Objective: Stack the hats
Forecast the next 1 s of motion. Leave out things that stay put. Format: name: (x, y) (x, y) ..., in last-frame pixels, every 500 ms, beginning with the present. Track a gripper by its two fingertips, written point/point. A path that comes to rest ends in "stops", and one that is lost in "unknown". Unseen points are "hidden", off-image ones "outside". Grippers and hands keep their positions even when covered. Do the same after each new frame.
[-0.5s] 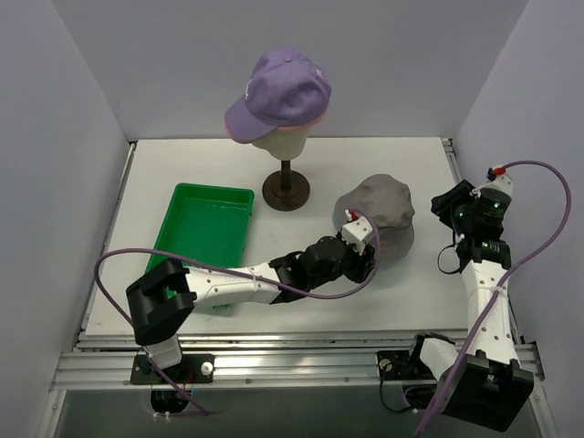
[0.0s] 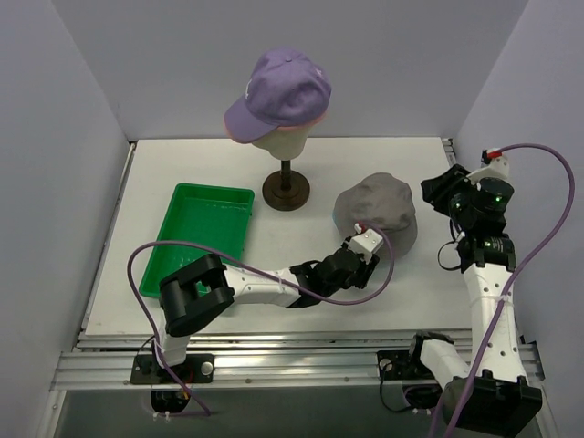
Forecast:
robot's left gripper: (362, 257)/(374, 267) (351, 252)/(375, 273) (270, 237)/(299, 254)
robot's right gripper: (425, 182)/(436, 187) (403, 178)/(425, 185) (358, 219)/(389, 212)

